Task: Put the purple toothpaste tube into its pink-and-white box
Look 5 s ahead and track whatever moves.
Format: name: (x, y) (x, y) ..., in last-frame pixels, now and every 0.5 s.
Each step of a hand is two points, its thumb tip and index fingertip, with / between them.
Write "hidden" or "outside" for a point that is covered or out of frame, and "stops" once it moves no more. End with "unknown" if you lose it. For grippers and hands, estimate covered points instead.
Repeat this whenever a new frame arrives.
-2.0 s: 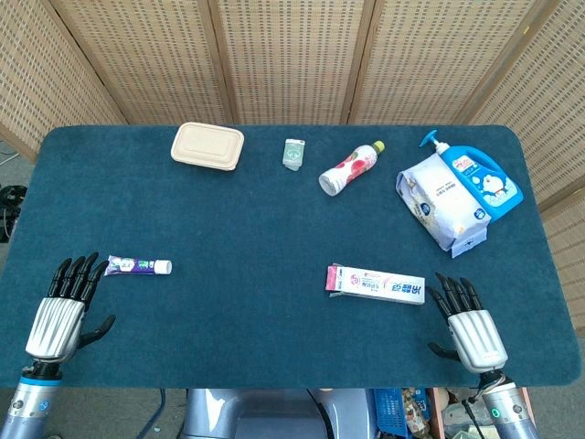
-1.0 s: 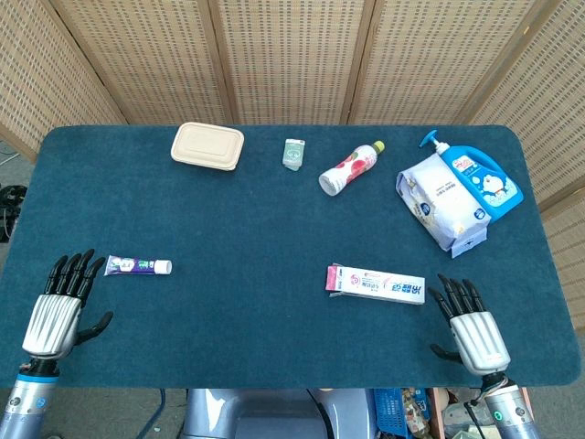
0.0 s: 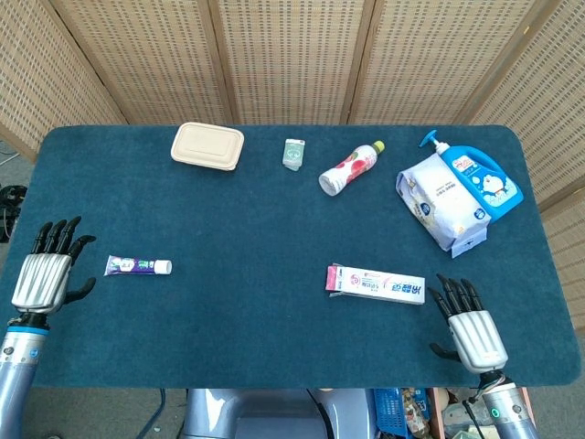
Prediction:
purple toothpaste tube: (138, 266) (138, 266) (138, 266) (138, 266) (138, 266) (138, 266) (138, 266) (143, 264) (151, 253) (157, 247) (164, 247)
left robot hand: (94, 279)/(95, 238) (88, 271)/(90, 234) (93, 279)/(94, 241) (105, 279)/(107, 243) (122, 279)/(124, 245) (124, 278)/(126, 249) (127, 276)/(129, 253) (132, 272)/(134, 253) (139, 263)/(139, 247) (145, 257)/(144, 243) (152, 257)/(150, 243)
right robot hand: (431, 345)/(429, 289) (430, 344)/(428, 288) (429, 343)/(427, 287) (429, 342)/(427, 286) (429, 343)/(428, 287) (430, 343)/(428, 287) (429, 343)/(428, 287) (428, 343)/(428, 287) (428, 344)/(427, 288) (427, 343)/(426, 288) (419, 334)/(415, 281)

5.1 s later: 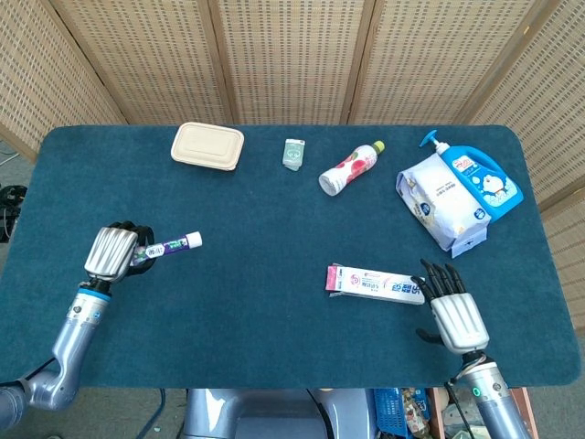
purple toothpaste tube: (166, 248) (165, 245) (167, 246) (166, 248) (165, 248) (169, 249) (174, 252) (187, 260) (201, 270) (215, 277) (229, 280)
pink-and-white toothpaste box: (376, 284) (376, 284) (376, 284) (376, 284) (376, 285) (378, 287) (373, 284) (359, 284) (346, 283) (337, 284) (332, 286)
left robot hand: (154, 257)/(152, 243) (152, 255)/(150, 241) (154, 255)/(152, 241) (153, 257)/(151, 243) (152, 257)/(151, 243) (156, 258)/(154, 244) (161, 261)/(159, 247) (174, 269)/(173, 254) (188, 278)/(188, 263) (202, 285)/(202, 270) (216, 289)/(217, 273)
right robot hand: (417, 331)/(411, 278) (394, 327)/(388, 271) (368, 325)/(361, 270) (367, 309)/(361, 258) (376, 303)/(372, 258) (379, 302)/(379, 264) (376, 301)/(375, 265) (363, 301)/(362, 265) (348, 301)/(351, 263) (340, 301)/(342, 264) (335, 303)/(337, 266)

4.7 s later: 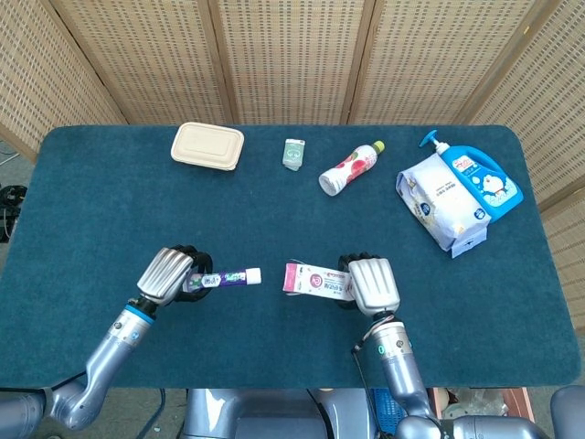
purple toothpaste tube: (222, 280) (234, 280) (238, 283) (243, 285) (249, 287) (252, 289) (255, 290) (256, 291) (260, 293) (264, 294) (266, 290)
pink-and-white toothpaste box: (335, 284) (330, 287) (328, 288) (325, 289) (322, 291) (317, 295) (312, 299) (308, 302) stops
left robot hand: (209, 288)/(210, 273) (221, 289)/(222, 273) (225, 291)/(226, 276) (230, 293)/(231, 278) (236, 295)/(237, 280) (239, 297)/(240, 281) (241, 297)/(242, 281) (244, 296)/(245, 281) (247, 298)/(250, 281) (249, 303)/(255, 281) (250, 307)/(261, 275)
right robot hand: (338, 302)/(340, 265) (333, 305)/(335, 267) (329, 305)/(332, 269) (326, 305)/(330, 271) (323, 308)/(327, 273) (319, 312)/(323, 277) (315, 315)/(317, 281) (311, 318)/(313, 284) stops

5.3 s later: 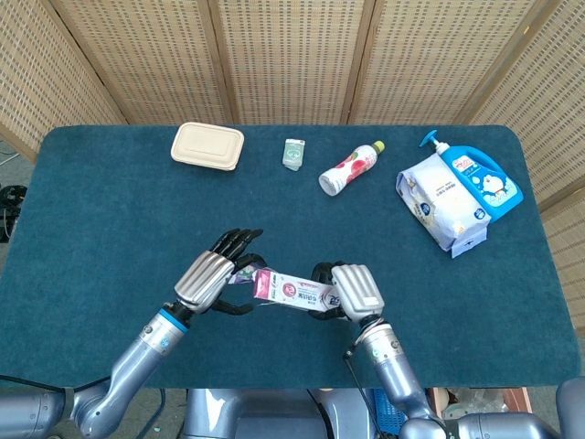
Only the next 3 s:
purple toothpaste tube: (268, 281) (290, 248) (338, 224) hidden hidden hidden hidden
pink-and-white toothpaste box: (306, 294) (325, 269) (359, 247) (390, 238) (404, 258) (407, 295) (401, 302)
left robot hand: (252, 307)/(266, 265) (231, 301)/(240, 257) (193, 293)/(199, 251) (190, 290)/(196, 250) (181, 286)/(186, 246) (172, 287)/(176, 247) (157, 289)/(161, 250)
right robot hand: (309, 312)/(313, 277) (327, 288)/(335, 256) (353, 266)/(368, 235) (385, 256)/(403, 227) (401, 274)/(413, 242) (408, 310)/(414, 274) (409, 319)/(411, 269)

